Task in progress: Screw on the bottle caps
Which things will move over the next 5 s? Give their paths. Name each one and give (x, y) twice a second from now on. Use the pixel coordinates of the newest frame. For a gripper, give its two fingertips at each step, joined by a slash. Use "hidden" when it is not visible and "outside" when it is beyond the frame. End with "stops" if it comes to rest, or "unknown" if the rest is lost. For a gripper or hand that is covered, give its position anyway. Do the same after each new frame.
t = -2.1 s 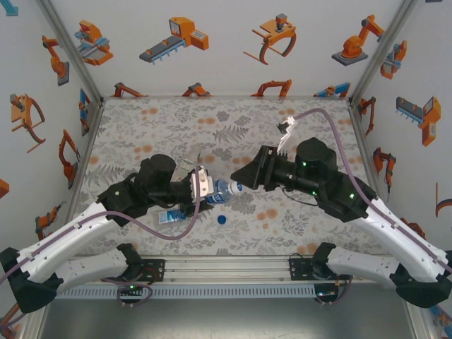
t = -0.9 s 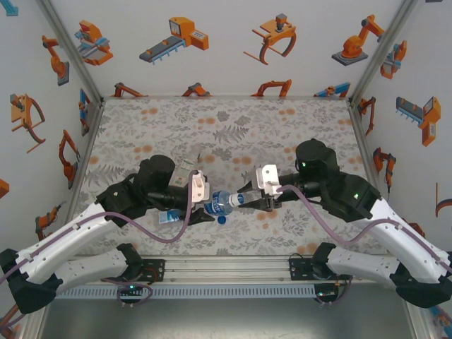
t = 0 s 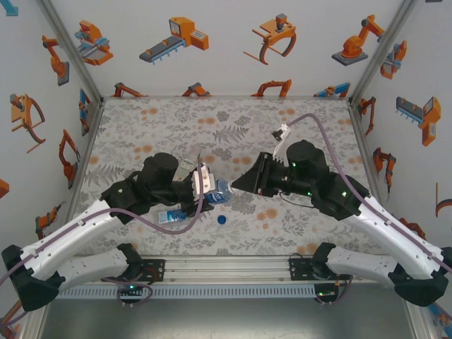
bottle with blue and white label: (215, 192) (219, 195) (219, 201) (218, 198) (217, 196) (216, 194) (220, 196) (219, 200) (216, 203) (216, 202) (215, 194)
white bottle cap: (234, 186) (237, 189) (236, 196) (235, 194) (234, 191) (234, 189) (238, 192) (237, 196) (234, 198) (234, 197) (232, 187)
robot's left gripper: (217, 187)/(220, 203) (219, 189)/(221, 206) (220, 195)/(220, 213) (220, 198)/(220, 216) (219, 197)/(219, 215) (217, 188)/(219, 205) (222, 190)/(223, 207) (221, 195)/(221, 212) (219, 198)/(218, 215) (218, 199)/(218, 216) (215, 186)/(218, 202)
robot's right gripper: (238, 170)/(243, 172) (235, 158)/(244, 159) (234, 195)/(234, 176) (234, 203)/(233, 187) (231, 196)/(231, 185) (240, 171)/(244, 174) (238, 163)/(246, 164) (236, 182)/(240, 166) (232, 201)/(230, 183) (230, 200)/(229, 188) (232, 166)/(238, 167)

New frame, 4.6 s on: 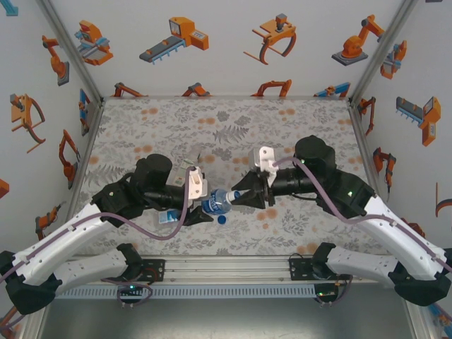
bottle with blue and white label: (216, 202) (214, 192) (218, 191) (220, 200) (221, 203) (221, 202) (220, 201) (220, 195) (224, 197) (225, 203) (225, 207)
white bottle cap: (234, 196) (231, 185) (235, 186) (237, 195) (238, 199) (238, 197) (237, 196) (237, 190) (241, 192) (242, 199) (241, 202)
robot's left gripper: (218, 197)/(218, 214) (215, 184)/(218, 201) (220, 185)/(222, 202) (223, 195)/(223, 213) (224, 198)/(223, 216) (224, 199)/(222, 216) (224, 199)/(223, 216) (221, 188)/(224, 205) (225, 189)/(226, 206) (227, 200)/(226, 216) (227, 202)/(225, 219)
robot's right gripper: (229, 194)/(229, 183) (234, 165)/(240, 167) (237, 161)/(245, 160) (240, 194)/(239, 177) (237, 206)/(235, 189) (235, 206)/(232, 190) (233, 199)/(232, 188) (239, 172)/(245, 174) (242, 166)/(251, 165) (241, 201)/(241, 180) (239, 208)/(237, 191)

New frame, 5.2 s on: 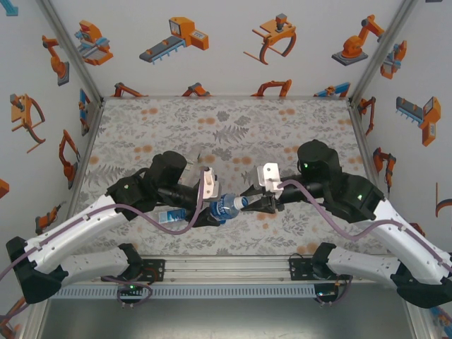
bottle with blue and white label: (225, 207) (224, 201) (224, 196) (235, 180) (252, 152) (257, 130) (257, 132) (258, 134) hidden (258, 134) (258, 134)
white bottle cap: (241, 203) (240, 196) (239, 189) (246, 172) (257, 142) (259, 120) (258, 121) (259, 124) hidden (259, 124) (259, 124)
robot's left gripper: (227, 202)/(225, 219) (225, 198)/(225, 215) (222, 191)/(225, 206) (217, 178)/(223, 209) (188, 167)/(205, 189) (173, 169)/(195, 184) (177, 171)/(198, 187) (177, 172)/(198, 188) (169, 171)/(193, 183) (156, 176)/(181, 178) (133, 180)/(158, 175)
robot's right gripper: (238, 205)/(237, 194) (236, 186)/(240, 180) (243, 171)/(249, 175) (249, 160)/(256, 163) (255, 127)/(263, 127) (254, 108)/(261, 107) (253, 112)/(260, 111) (253, 107)/(263, 105) (250, 112)/(260, 110) (212, 180)/(219, 167) (184, 217)/(185, 195)

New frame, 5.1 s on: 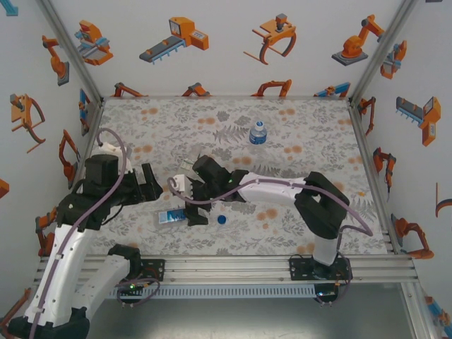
clear bottle with blue neck ring: (177, 216) (177, 216) (187, 211) (203, 214) (211, 217) hidden hidden hidden (217, 182) (215, 171) (216, 176)
robot's left gripper: (131, 181)/(157, 176) (132, 183)/(157, 178) (138, 179)/(162, 176) (174, 180)/(190, 187) (209, 193)/(218, 207) (225, 200)/(231, 214) (228, 201)/(231, 210) (222, 195)/(227, 204) (217, 176)/(221, 186) (220, 166)/(219, 179) (223, 176)/(219, 190)
robot's right gripper: (180, 219)/(180, 198) (174, 226)/(173, 208) (183, 218)/(181, 204) (209, 220)/(205, 204) (219, 226)/(212, 211) (221, 222)/(213, 209) (223, 222)/(215, 209) (226, 215)/(223, 190) (235, 188)/(253, 164) (225, 179)/(236, 152) (215, 177)/(227, 151)

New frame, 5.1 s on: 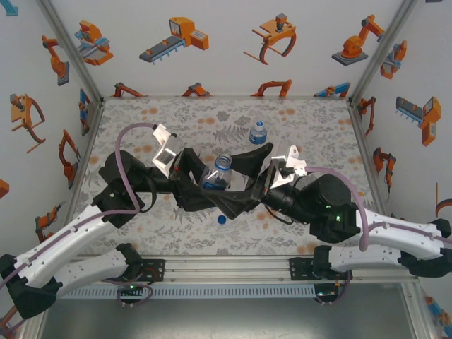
clear bottle with blue neck ring: (216, 177) (214, 183) (215, 182) (216, 179) (201, 178) (186, 177) (172, 177) (155, 178) stops
robot's left gripper: (223, 176)/(218, 190) (225, 174)/(218, 196) (230, 178)/(224, 197) (231, 182)/(226, 196) (221, 176)/(223, 189) (186, 166)/(194, 174) (169, 172)/(179, 179) (152, 176)/(164, 182) (152, 174)/(164, 180) stops
robot's right gripper: (213, 179)/(224, 152) (213, 175)/(221, 157) (212, 176)/(220, 157) (213, 171)/(223, 154) (219, 170)/(235, 148) (224, 161)/(242, 151) (212, 189)/(227, 185) (214, 206)/(227, 203) (213, 207)/(224, 206) stops

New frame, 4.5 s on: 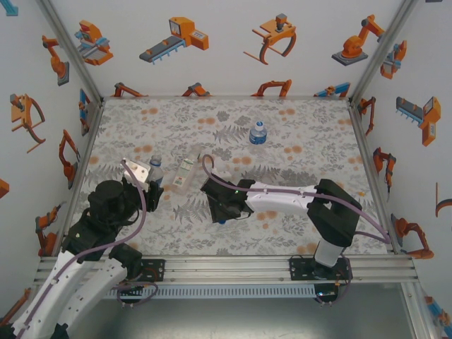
clear bottle with blue neck ring: (154, 175) (155, 175) (155, 174) (157, 174) (157, 174) (157, 174) (157, 174) (158, 174) (160, 175) (162, 175) (165, 176)
blue bottle cap: (222, 220) (222, 220) (222, 220) (222, 220) (222, 220) (222, 220) (222, 220) (223, 220) (226, 218) (231, 216) (236, 215)
robot's left gripper: (150, 173)/(162, 179) (150, 173)/(163, 179) (151, 173)/(163, 179) (152, 173)/(164, 179) (152, 173)/(164, 179) (152, 173)/(164, 179) (153, 173)/(165, 179) (153, 173)/(165, 179) (155, 174)/(166, 179) (156, 175)/(168, 181) (161, 175)/(173, 180)
robot's right gripper: (213, 209)/(224, 207) (214, 209)/(224, 207) (212, 207)/(222, 205) (212, 207)/(222, 205) (213, 209)/(223, 207) (213, 209)/(223, 207) (214, 210)/(223, 208) (215, 210)/(221, 209) (230, 203)/(235, 205) (244, 200)/(254, 203) (235, 197)/(247, 195)

